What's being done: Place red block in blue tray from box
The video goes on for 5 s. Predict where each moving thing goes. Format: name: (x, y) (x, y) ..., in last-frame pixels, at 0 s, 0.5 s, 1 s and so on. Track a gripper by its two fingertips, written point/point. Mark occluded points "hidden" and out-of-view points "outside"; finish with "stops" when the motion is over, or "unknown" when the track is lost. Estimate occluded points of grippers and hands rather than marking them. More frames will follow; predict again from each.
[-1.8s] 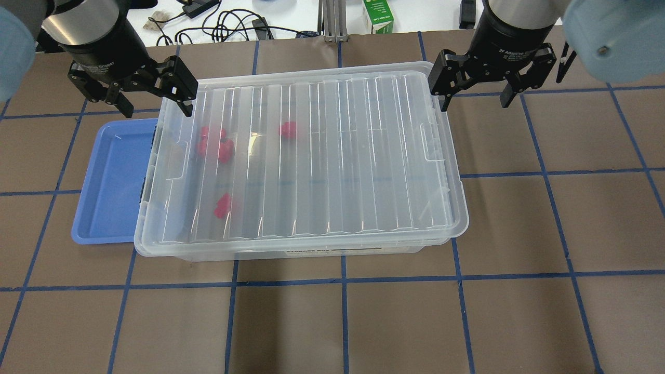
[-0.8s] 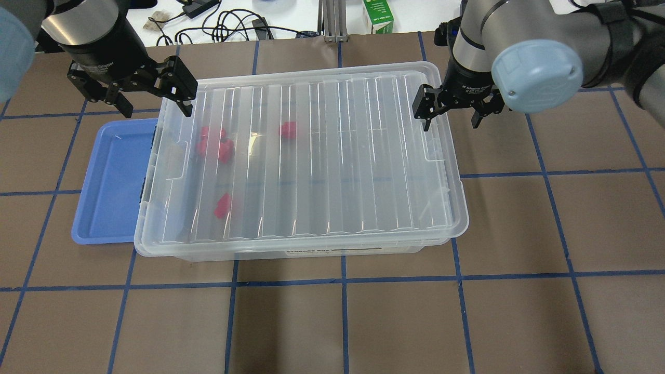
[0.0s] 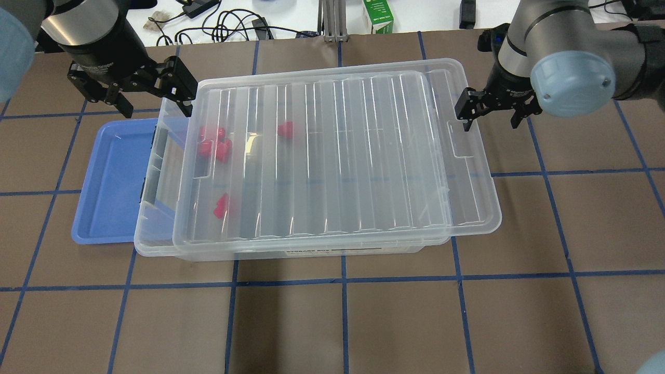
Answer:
clear plastic box lid: (334, 156) (366, 154) (385, 152) (398, 152) (405, 152) stops
robot's left gripper: (132, 117)/(187, 115) (131, 116)/(186, 114) (132, 116)/(187, 115) (133, 117)/(187, 115) (141, 125)/(194, 125) (168, 150)/(213, 153) (190, 181)/(229, 188) (198, 190)/(235, 198) (201, 189)/(236, 198) (199, 198)/(234, 205) (203, 208)/(236, 212)
robot's right gripper: (468, 127)/(511, 124) (501, 122)/(546, 120) (520, 123)/(565, 122) (533, 123)/(579, 121) (543, 124)/(590, 122) (544, 105)/(596, 103) (505, 94)/(564, 95) (464, 104)/(522, 104) stops

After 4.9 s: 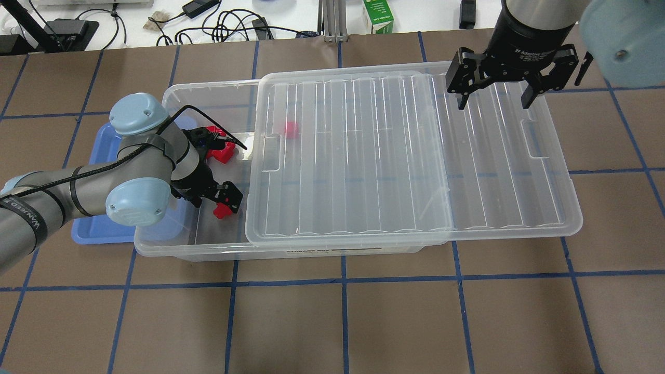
red block: (224, 207) (224, 207) (224, 204) (214, 183) (190, 147) (136, 133) (99, 150) (115, 174) (126, 186) stops
robot's left gripper: (201, 208)/(235, 212) (208, 213)/(240, 216) (216, 216)/(236, 218) (214, 196)/(227, 197) (187, 158)/(201, 159) (120, 145)/(136, 145) (91, 165)/(104, 165) (108, 187)/(120, 187) (106, 185)/(124, 186) (78, 158)/(115, 159) (109, 118)/(158, 121)
robot's right gripper: (463, 104)/(521, 103) (464, 105)/(522, 104) (464, 105)/(522, 104) (464, 105)/(522, 104) (464, 105)/(522, 104) (464, 105)/(523, 104) (463, 104)/(521, 104) (465, 100)/(523, 100) (544, 89)/(603, 90) (604, 119)/(659, 118) (580, 151)/(628, 149)

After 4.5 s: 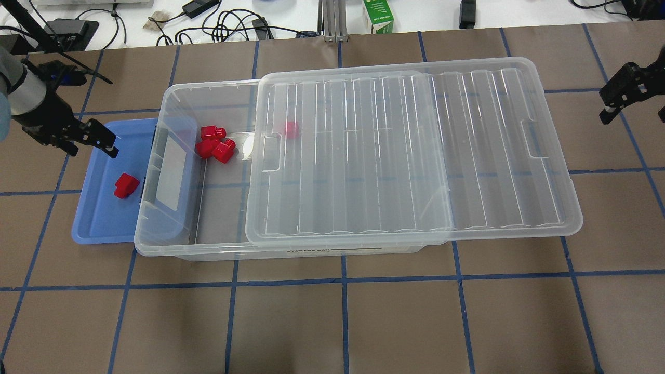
clear plastic box lid: (406, 152) (406, 152) (402, 152) (387, 152) (365, 153) (331, 156) (310, 157) stops
robot's left gripper: (78, 158)/(115, 160) (109, 118)/(157, 121) (138, 116)/(191, 120) (142, 114)/(196, 119) (133, 114)/(188, 118) (133, 115)/(188, 119) (134, 116)/(188, 119) (134, 115)/(188, 119) (134, 116)/(188, 119) (133, 117)/(188, 120) (141, 123)/(194, 123)
robot's right gripper: (605, 118)/(660, 117) (580, 150)/(628, 149) (570, 156)/(616, 155) (554, 160)/(598, 161) (518, 156)/(561, 157) (479, 154)/(521, 154) (463, 154)/(506, 152) (472, 122)/(519, 120) (455, 87)/(510, 84) stops

